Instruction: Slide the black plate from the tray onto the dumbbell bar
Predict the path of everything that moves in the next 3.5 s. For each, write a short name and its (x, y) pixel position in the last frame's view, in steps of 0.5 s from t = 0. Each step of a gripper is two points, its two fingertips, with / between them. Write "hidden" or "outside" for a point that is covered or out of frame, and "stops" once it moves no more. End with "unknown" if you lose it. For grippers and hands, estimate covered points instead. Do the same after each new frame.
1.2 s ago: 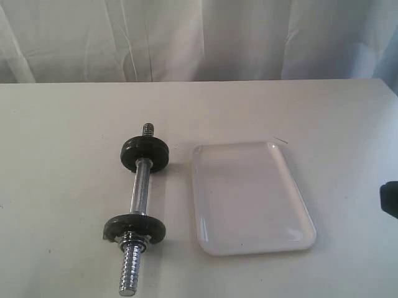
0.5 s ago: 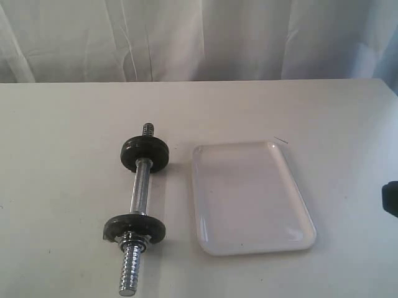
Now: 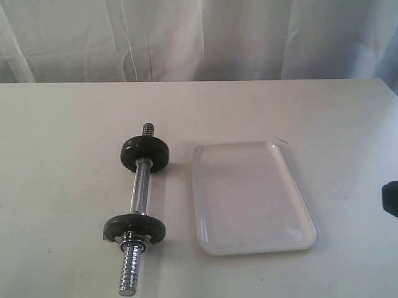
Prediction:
robot's right gripper: (380, 200)/(380, 200) (384, 193)/(384, 193) outside outside stops

